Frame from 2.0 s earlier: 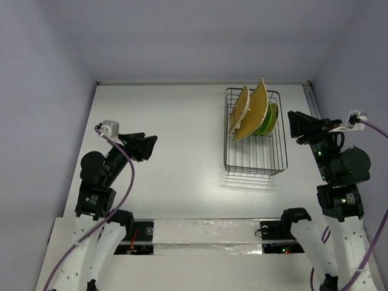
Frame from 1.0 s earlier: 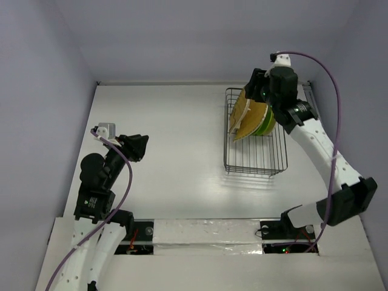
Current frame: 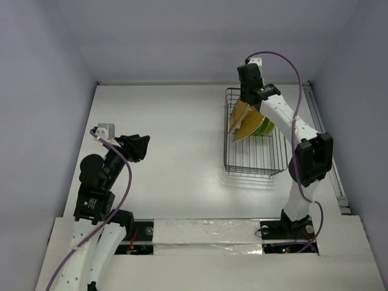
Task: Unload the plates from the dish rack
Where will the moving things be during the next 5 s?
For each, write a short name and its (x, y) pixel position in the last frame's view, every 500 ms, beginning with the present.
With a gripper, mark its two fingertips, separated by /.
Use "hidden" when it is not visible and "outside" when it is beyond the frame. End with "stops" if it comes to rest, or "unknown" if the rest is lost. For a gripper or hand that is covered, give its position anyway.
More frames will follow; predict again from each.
small rounded bamboo tray: (240, 110) (242, 103) (238, 81) (167, 100) (149, 115) (150, 120) (151, 122) stops
right gripper: (244, 102)/(249, 102) (241, 95)/(245, 95) (244, 65)/(247, 64) (183, 88)/(185, 89) (165, 106)/(167, 107) (163, 109)/(166, 111) (168, 99)/(173, 104) (193, 95)/(199, 96) (256, 106)/(263, 94) (262, 109)/(270, 105) (262, 109)/(270, 112)

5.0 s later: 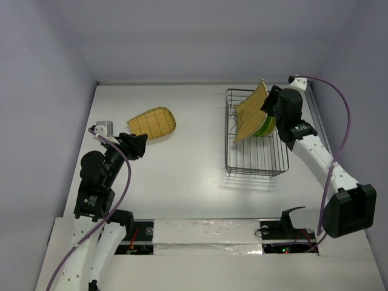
large square bamboo tray: (252, 112) (252, 112) (255, 109) (228, 103) (194, 99) (168, 107) (152, 116) (151, 119) (154, 123) stops
right gripper: (261, 109)/(269, 112) (261, 112)/(266, 115) (263, 109)/(266, 111) (239, 99)/(241, 101) (208, 89)/(210, 91) (184, 96)/(185, 98) (168, 106)/(170, 108) (166, 107)/(171, 113) (166, 110)/(178, 118) (175, 109)/(184, 115) (198, 100)/(200, 107)

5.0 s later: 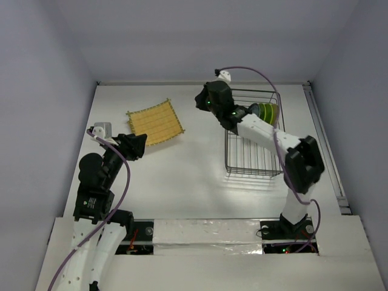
blue patterned plate: (251, 119) (251, 119) (251, 119) (241, 126) (216, 142) (192, 158) (177, 174) (175, 177) stops
right gripper: (195, 99)/(197, 106) (236, 109)/(241, 112) (254, 115)/(260, 116) (244, 121)/(249, 123) (222, 134)/(226, 136) (200, 146)/(204, 149) (187, 161)/(190, 164) (185, 164)/(191, 168) (199, 140)/(202, 149) (244, 123)/(250, 126) (256, 118)/(261, 119)

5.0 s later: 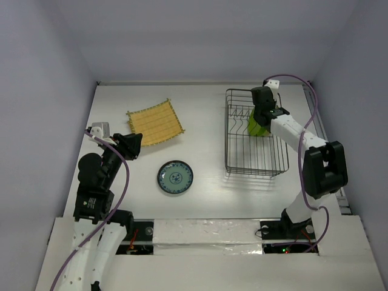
green plate: (258, 119) (260, 116) (236, 100) (178, 165) (174, 173) (177, 175) stops
green plate: (264, 119) (264, 119) (264, 119) (264, 119) (264, 119) (264, 119) (264, 119) (264, 119) (264, 119) (264, 117) (265, 108)
right gripper: (256, 118)/(261, 119) (259, 114)/(263, 115) (252, 98)/(254, 102) (189, 154)/(192, 156) (184, 163)/(188, 165) (185, 163)/(193, 167) (215, 144)/(223, 147) (245, 124)/(253, 127) (263, 114)/(269, 116) (263, 114)/(267, 116) (266, 108)/(269, 109)

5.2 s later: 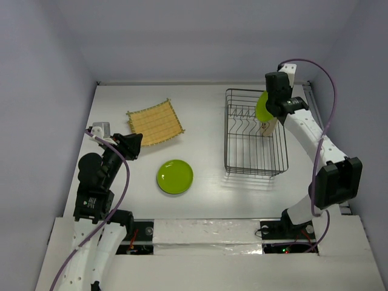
green plate: (266, 105) (231, 110) (178, 157) (172, 172) (175, 174) stops
cream plate with dark patch: (269, 120) (269, 120) (269, 120) (269, 120) (269, 120) (269, 120) (269, 120) (269, 120) (270, 119) (270, 116) (252, 113)
right gripper: (267, 105)/(270, 107) (243, 105)/(245, 108) (191, 147)/(193, 150) (183, 162)/(186, 164) (188, 161)/(192, 165) (196, 153)/(201, 161) (228, 135)/(234, 142) (259, 122)/(265, 124) (267, 118)/(272, 119) (269, 115)/(272, 116) (257, 111)/(260, 113)

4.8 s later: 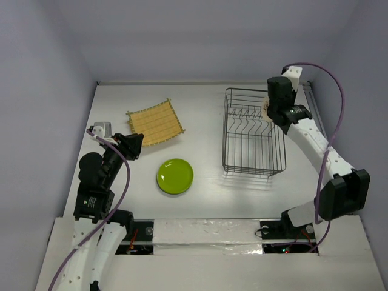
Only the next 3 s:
cream plate with dark patch: (271, 105) (221, 134) (169, 170) (173, 173) (175, 175) stops
left gripper: (144, 135)/(137, 133) (143, 134)/(136, 133) (143, 134)/(135, 133) (143, 134)/(135, 133) (144, 134)/(135, 133) (146, 134)/(134, 133) (147, 133)/(129, 133)
right gripper: (272, 105)/(275, 107) (229, 129)/(232, 131) (182, 159)/(185, 162) (183, 163)/(188, 167) (184, 165)/(192, 171) (212, 130)/(222, 148) (269, 124)/(287, 128)

